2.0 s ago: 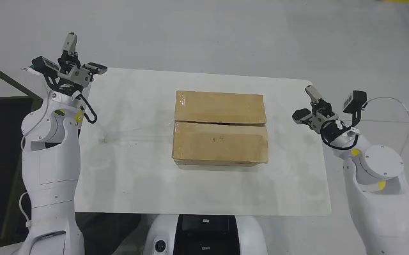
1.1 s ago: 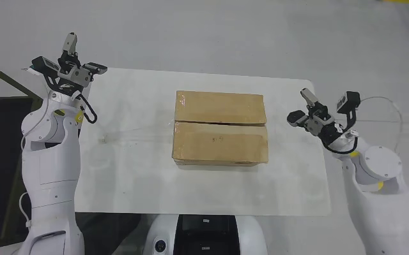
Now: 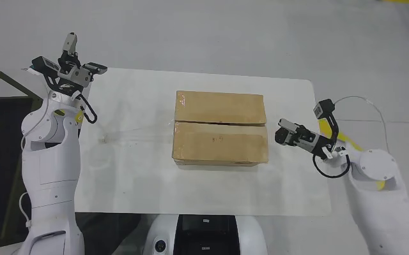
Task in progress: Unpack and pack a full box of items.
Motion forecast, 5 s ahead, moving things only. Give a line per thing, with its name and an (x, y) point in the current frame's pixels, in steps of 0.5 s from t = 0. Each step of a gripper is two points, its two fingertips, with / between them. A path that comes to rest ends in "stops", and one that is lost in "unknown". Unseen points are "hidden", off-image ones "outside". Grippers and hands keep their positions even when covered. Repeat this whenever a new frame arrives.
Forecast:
brown cardboard box: (220, 128) (220, 128) (220, 128) (220, 128) (220, 129) (220, 140) (220, 145) (220, 142) (220, 140) (220, 143) (220, 145)
robot's right gripper: (281, 121)/(276, 133) (271, 122)/(270, 133) (269, 124)/(265, 134) (274, 128)/(264, 138) (270, 147)/(259, 152) (257, 176)/(251, 171) (236, 193)/(242, 184) (224, 197)/(239, 187) (218, 192)/(238, 183) (223, 185)/(235, 178) (253, 142)/(256, 149)

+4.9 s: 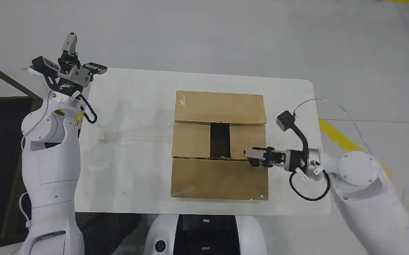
robot's left gripper: (101, 60)/(70, 34) (101, 60)/(70, 34) (101, 60)/(70, 34) (101, 60)/(70, 34) (136, 76)/(110, 51) (154, 106)/(131, 96) (154, 106)/(131, 96) (175, 125)/(154, 112) (182, 141)/(169, 130) (184, 127)/(176, 115) (181, 113)/(168, 97)
robot's right gripper: (245, 152)/(249, 156) (289, 117)/(285, 132) (310, 105)/(299, 124) stops

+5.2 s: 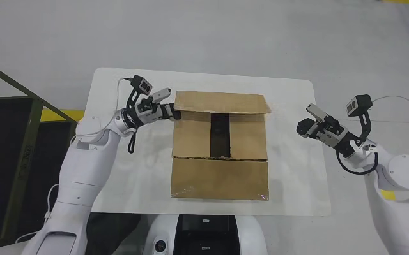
brown cardboard box: (220, 145) (220, 142) (220, 133) (220, 130) (220, 133) (220, 137) (220, 139) (220, 134) stops
robot's left gripper: (183, 109)/(167, 90) (186, 94)/(168, 70) (187, 78)/(176, 57) (188, 66)/(185, 44) (182, 63)/(188, 40) (184, 73)/(194, 54) (181, 78)/(193, 60) (180, 69)/(187, 49) (169, 55)/(168, 38) (141, 68)/(131, 57) (112, 72)/(100, 62)

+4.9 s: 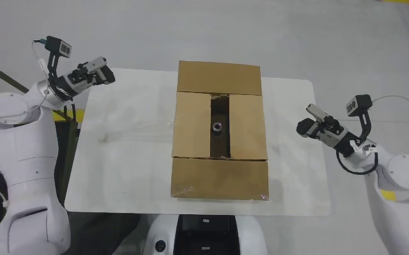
robot's right gripper: (310, 105)/(299, 124) (310, 105)/(299, 123) (308, 105)/(297, 124) (274, 108)/(271, 126) (226, 119)/(236, 136) (219, 120)/(231, 137) (206, 128)/(219, 141) (193, 131)/(209, 144) (201, 121)/(205, 139) (187, 121)/(191, 136) (157, 138)/(170, 143)

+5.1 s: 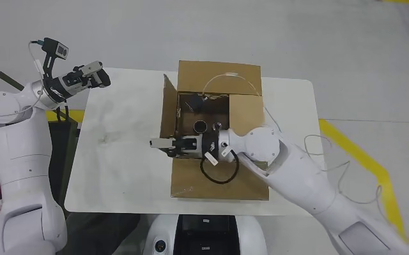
brown cardboard box: (217, 131) (210, 130) stops
robot's left gripper: (111, 74)/(99, 64) (114, 71)/(101, 61) (131, 71)/(112, 59) (145, 79)/(125, 63) (148, 86)/(129, 66) (148, 80)/(126, 59) (164, 98)/(149, 73) (158, 103)/(146, 79) (157, 112)/(151, 89) (161, 116)/(158, 93) (160, 109)/(154, 87)
robot's right gripper: (152, 143)/(167, 146) (133, 159)/(156, 155) (129, 161)/(154, 156) (129, 158)/(154, 154) (132, 157)/(155, 153) (132, 158)/(156, 154) (132, 157)/(156, 153) (141, 151)/(162, 149) (168, 147)/(183, 147) (177, 151)/(191, 149) (182, 155)/(197, 153)

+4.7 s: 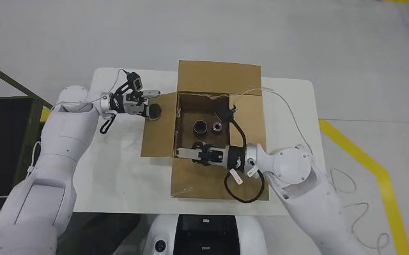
robot's left gripper: (161, 114)/(158, 91) (162, 106)/(154, 84) (177, 101)/(172, 80) (195, 105)/(201, 85) (199, 106)/(207, 85) (206, 109)/(219, 89) (224, 117)/(243, 100) (227, 119)/(251, 110) (232, 118)/(254, 109) (238, 113)/(256, 104) (243, 112)/(253, 99)
robot's right gripper: (178, 153)/(192, 151) (188, 158)/(203, 155) (204, 164)/(216, 159) (215, 173)/(227, 167) (216, 174)/(227, 169) (211, 182)/(226, 175) (210, 189)/(226, 181) (219, 177)/(233, 176) (219, 174)/(233, 175) (216, 171)/(231, 176) (223, 150)/(234, 161)

